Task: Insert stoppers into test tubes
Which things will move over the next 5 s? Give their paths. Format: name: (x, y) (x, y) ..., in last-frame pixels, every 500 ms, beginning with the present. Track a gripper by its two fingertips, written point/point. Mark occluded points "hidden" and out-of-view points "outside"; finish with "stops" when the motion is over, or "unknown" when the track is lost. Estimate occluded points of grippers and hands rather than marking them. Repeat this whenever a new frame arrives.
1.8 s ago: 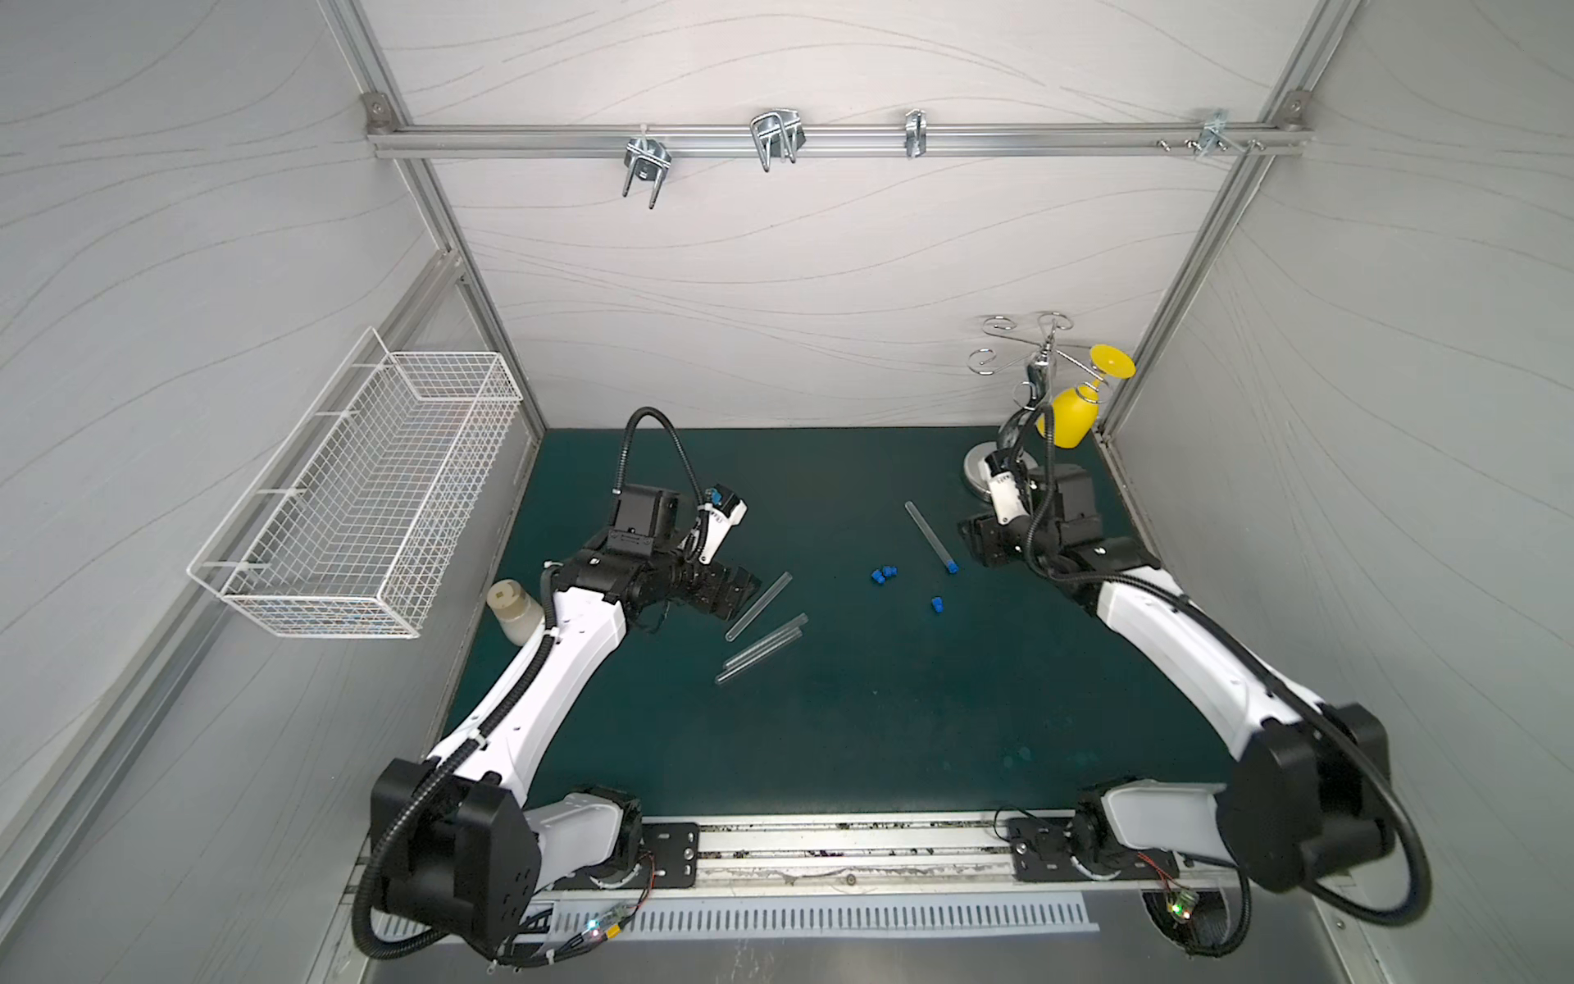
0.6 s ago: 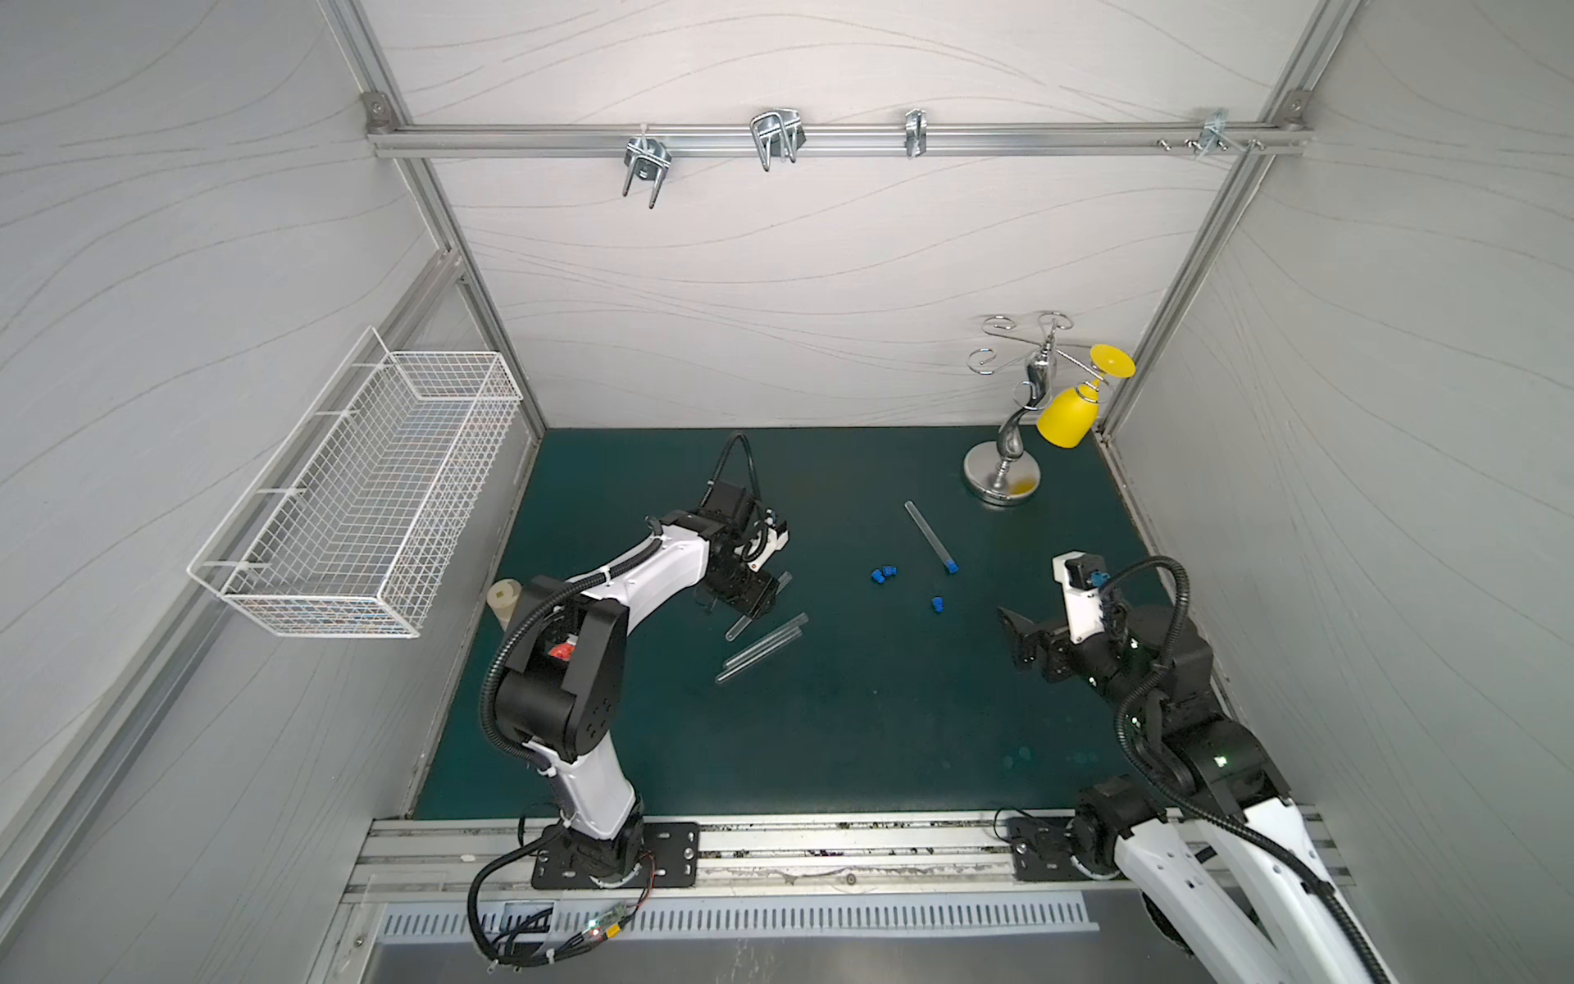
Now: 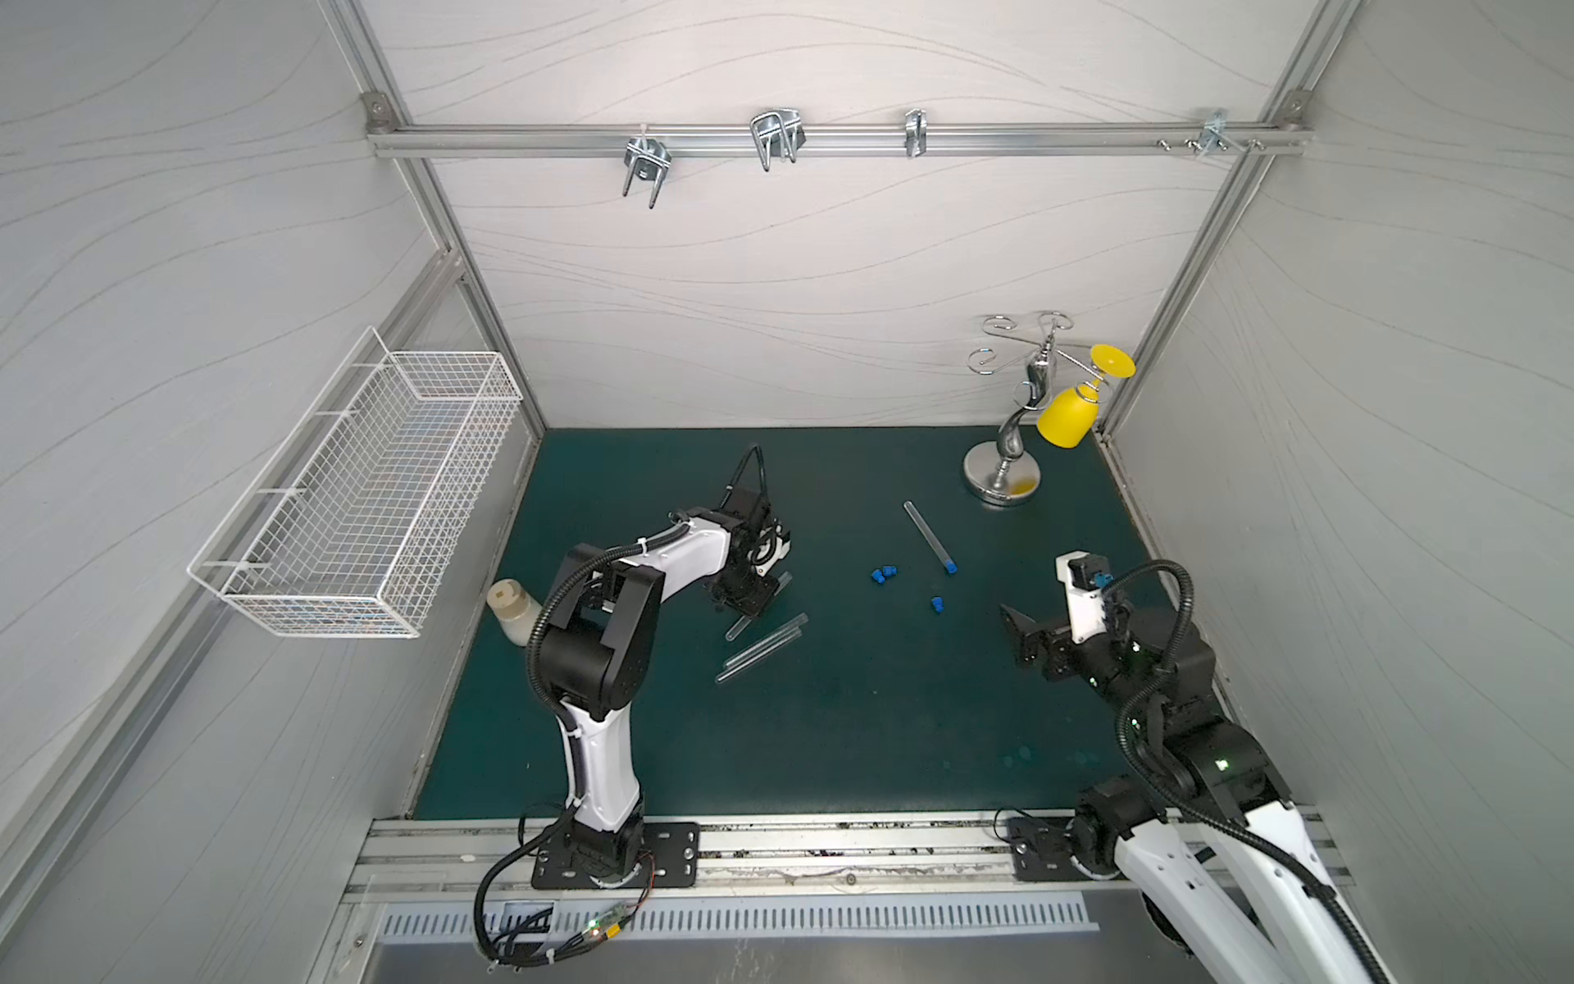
clear test tube: (758, 608) (758, 608) (757, 605) (753, 599) (749, 606) (754, 622) (760, 630) (762, 627) (762, 626) (786, 602) (813, 583)
left gripper: (767, 600)/(750, 617) (758, 606)/(754, 617) (747, 611)/(755, 619) (734, 617)/(744, 628) (727, 624)/(737, 636) (737, 632)/(747, 643) (744, 636)/(754, 647) (747, 634)/(757, 648) (750, 633)/(760, 651) (770, 606)/(768, 623) (781, 584)/(776, 598)
right gripper: (1001, 608)/(1018, 662) (1001, 605)/(1017, 659) (997, 605)/(1013, 658) (971, 604)/(990, 652) (927, 595)/(949, 631) (864, 603)/(876, 624) (804, 610)/(810, 621) (772, 612)/(779, 621) (777, 609)/(782, 619) (819, 580)/(822, 590) (854, 562)/(856, 572)

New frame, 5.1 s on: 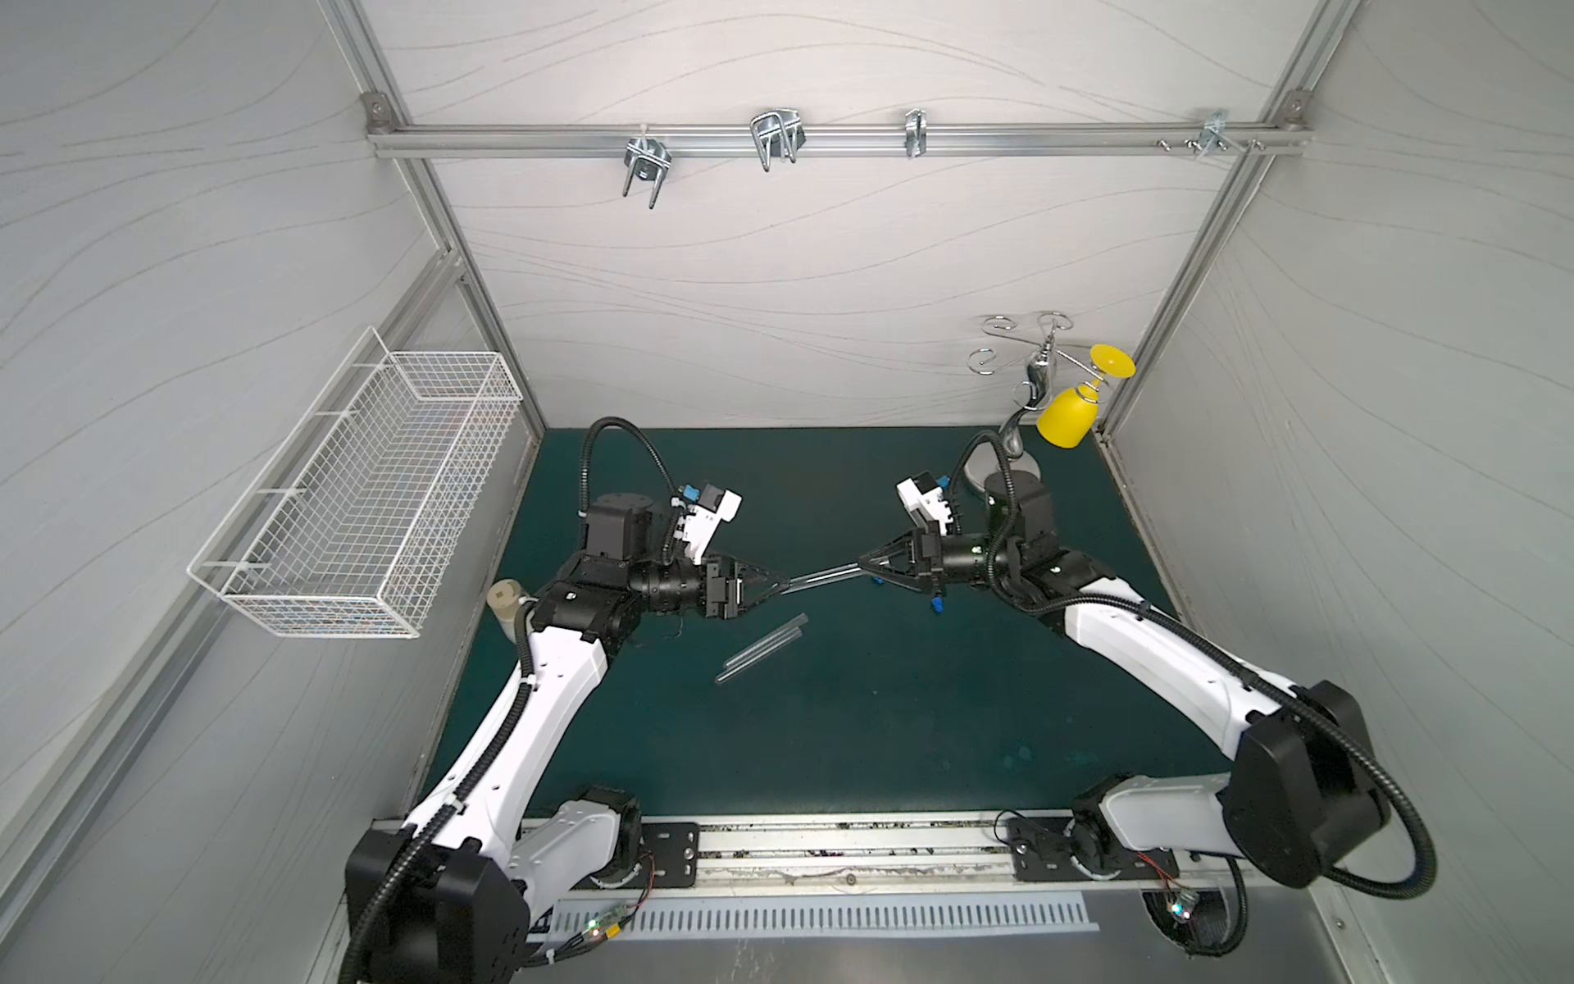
clear test tube: (817, 581) (812, 568) (794, 581) (788, 583) (786, 583) (784, 583) (787, 581) (795, 585) (789, 605) (784, 617) (782, 617)
left gripper: (782, 581)/(777, 595) (791, 578)/(788, 591) (796, 578)/(794, 588) (797, 578)/(794, 588) (797, 579)/(796, 589) (797, 581)/(797, 590) (796, 584)/(796, 594) (790, 595)/(791, 605) (782, 615)/(784, 626) (777, 627)/(780, 640) (775, 627)/(777, 640)
right gripper: (858, 561)/(861, 571) (856, 550)/(859, 560) (830, 559)/(833, 569) (820, 559)/(824, 569) (818, 556)/(823, 568) (817, 551)/(821, 566) (822, 546)/(826, 560) (851, 548)/(856, 560) (899, 558)/(903, 568) (900, 563)/(905, 573) (861, 563)/(871, 568)

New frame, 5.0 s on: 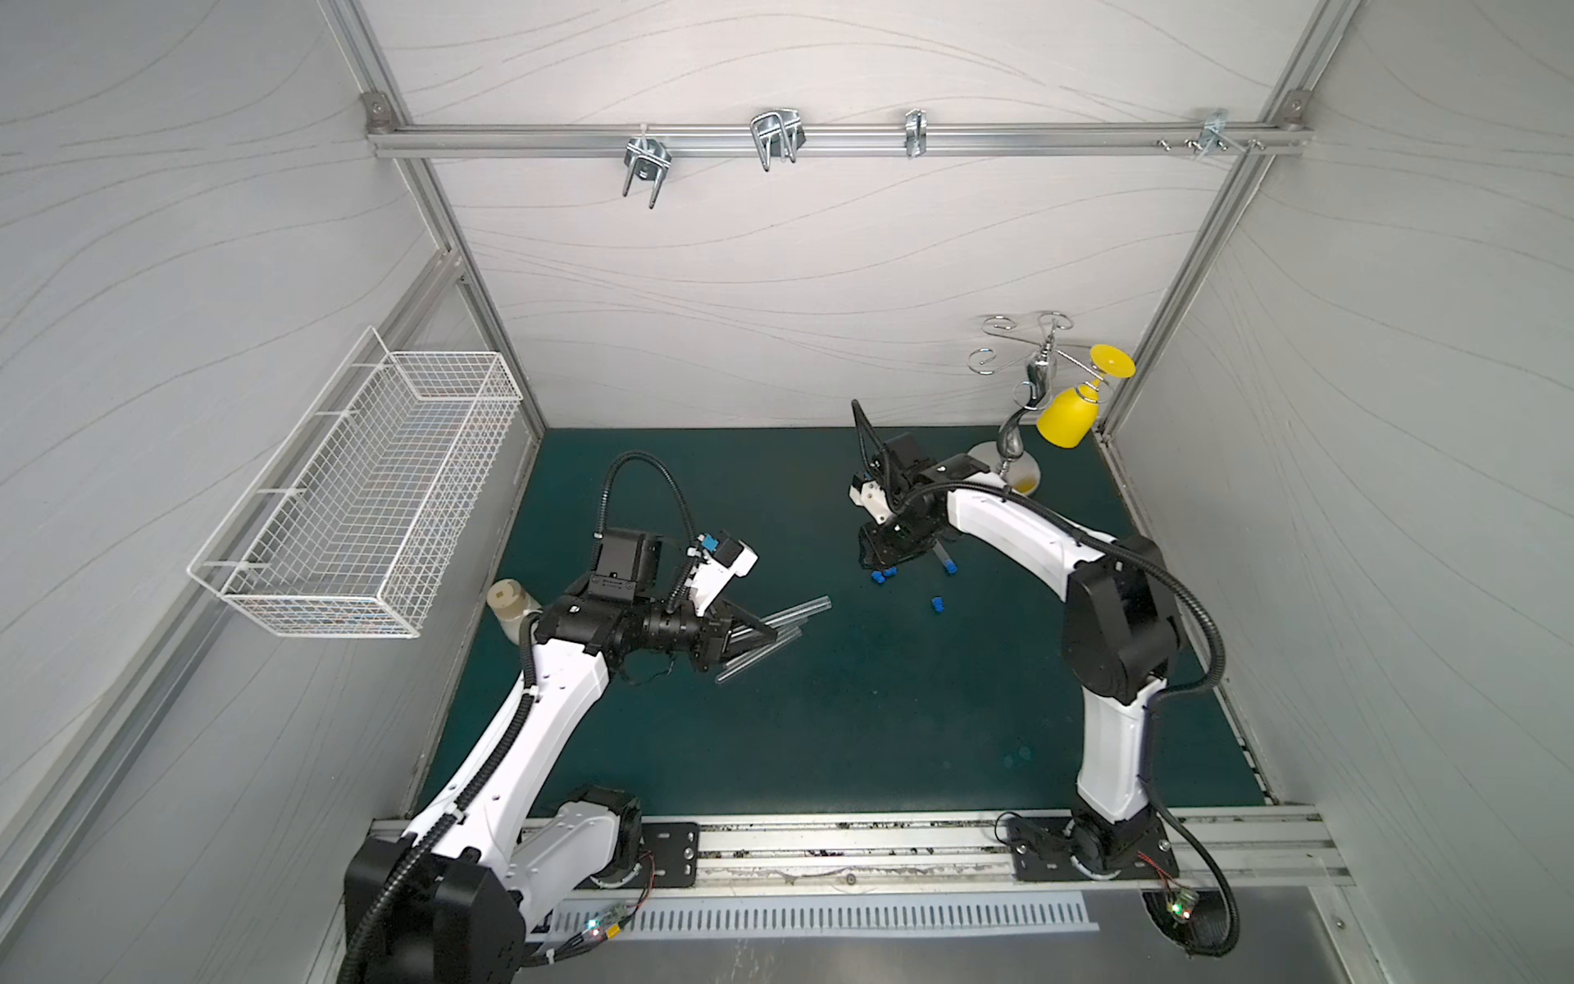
clear test tube: (782, 617) (782, 617) (782, 617) (782, 617) (782, 617) (782, 617) (782, 615) (780, 591) (782, 580) stops
small blue stopper: (878, 578) (878, 578) (878, 578) (878, 578) (878, 578) (878, 578) (880, 574) (888, 538) (872, 532) (852, 535) (841, 538)
left gripper: (775, 627)/(777, 640) (775, 627)/(777, 640) (775, 627)/(777, 640) (775, 627)/(777, 640) (775, 627)/(777, 640) (775, 627)/(777, 640) (775, 625)/(777, 638) (775, 601)/(779, 612) (778, 590)/(782, 600) stops
right gripper: (861, 563)/(871, 568) (861, 568)/(873, 571) (865, 571)/(878, 571) (869, 575)/(881, 572) (871, 578)/(883, 573) (871, 578)/(883, 573) (873, 572)/(885, 567) (883, 527)/(893, 532) (870, 521)/(878, 531) (853, 526)/(859, 540) (843, 530)/(848, 543)

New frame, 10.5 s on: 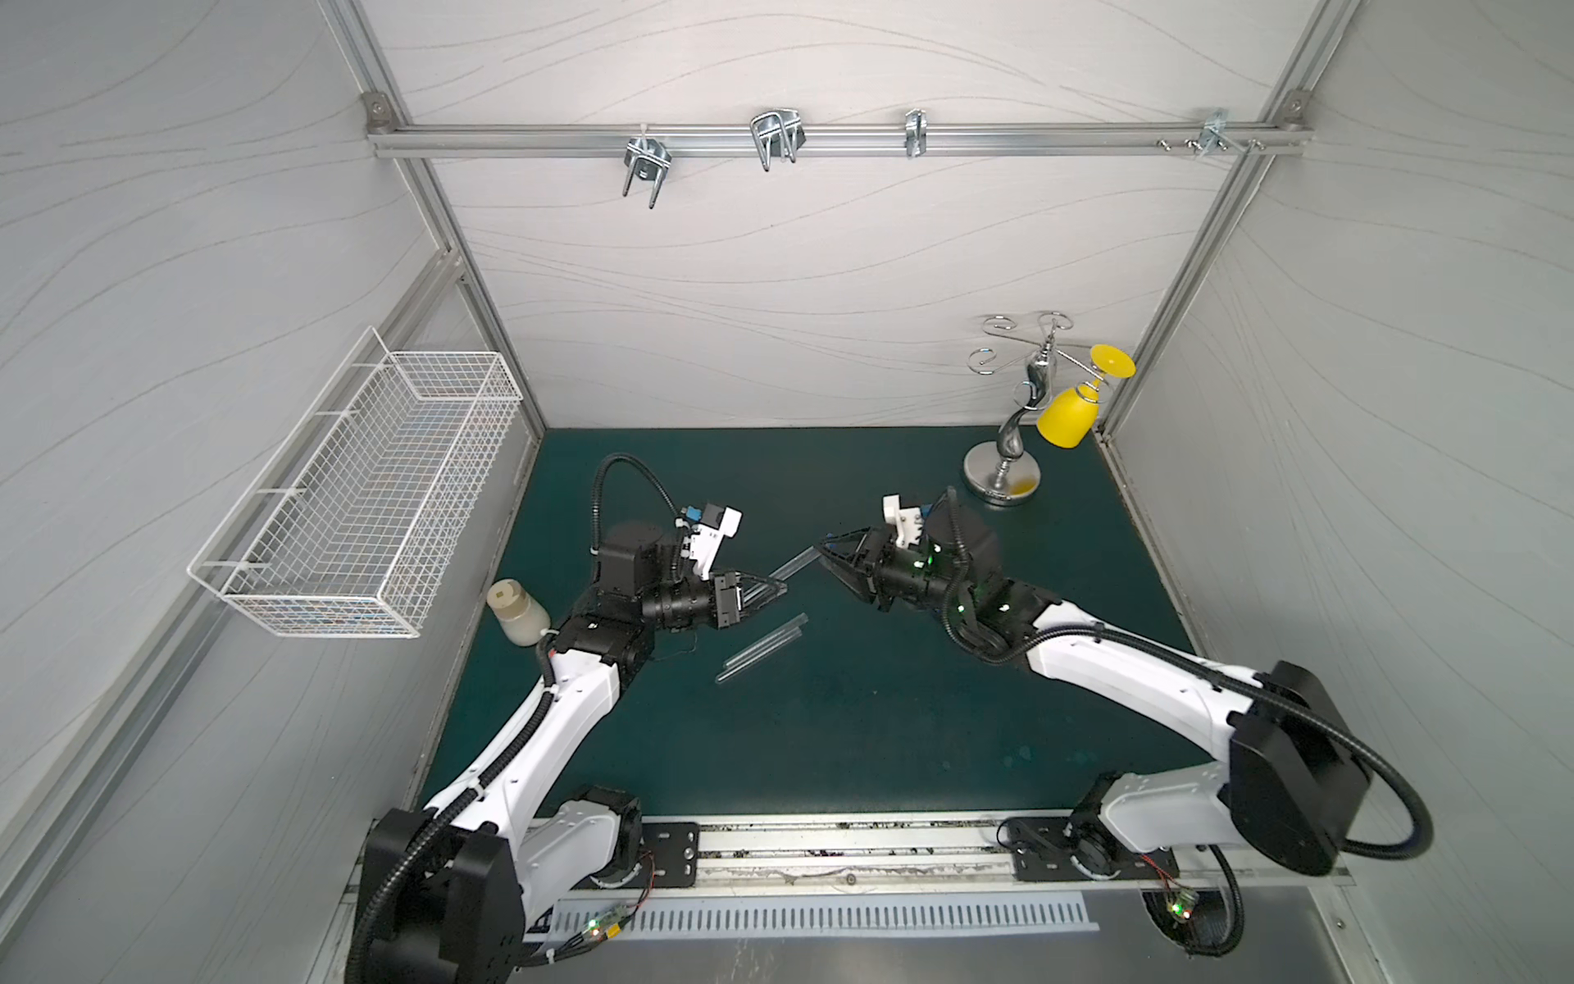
clear test tube: (780, 576) (794, 585) (801, 601) (804, 609) (804, 610) (807, 610) (807, 613) stops
small blue stopper: (821, 546) (844, 561) (849, 582) (852, 592) stops
left gripper: (782, 581)/(787, 593) (784, 595)/(790, 605) (786, 611)/(791, 623) (789, 619)/(793, 631) (791, 621)/(796, 634) (794, 625)/(799, 635) (794, 625)/(799, 637) (794, 627)/(799, 637) stops
right gripper: (814, 544)/(821, 561) (910, 519)/(915, 541) (898, 559)/(901, 580) (879, 590)/(886, 613) (866, 603)/(875, 628) (863, 598)/(866, 620) (863, 595)/(866, 615) (860, 594)/(862, 610) stops

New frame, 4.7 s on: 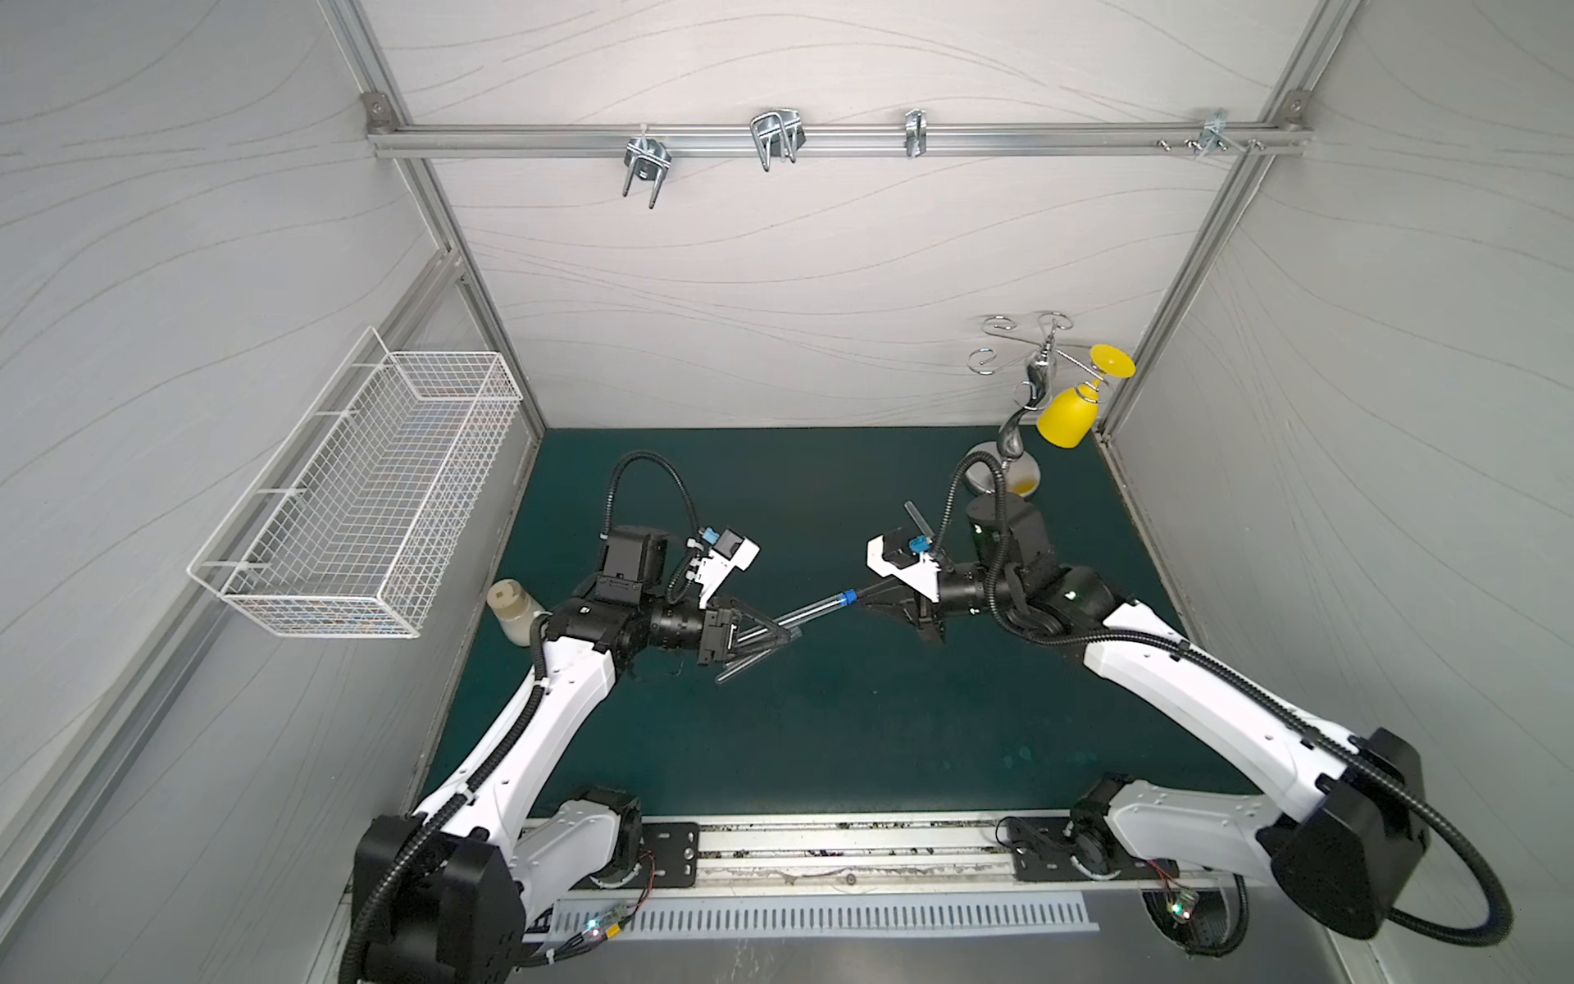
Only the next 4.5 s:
clear test tube: (799, 617) (794, 620) (796, 624) (803, 631) (802, 628) (802, 627) (802, 627) (802, 627) (836, 617) (878, 546)
left gripper: (787, 630)/(792, 640) (782, 635)/(790, 645) (782, 637)/(790, 651) (788, 641)/(793, 654) (790, 638)/(794, 650) (790, 637)/(794, 649) (790, 637)/(794, 650) (790, 637)/(794, 652) (767, 598)/(782, 625) (753, 593)/(735, 627)
right gripper: (853, 593)/(856, 605) (849, 595)/(851, 608) (853, 591)/(857, 604) (875, 620)/(882, 642) (884, 645)/(894, 672) (851, 629)/(858, 650) (833, 619)/(841, 638) (829, 617)/(836, 635) (851, 613)/(853, 625) (900, 551)/(895, 563)

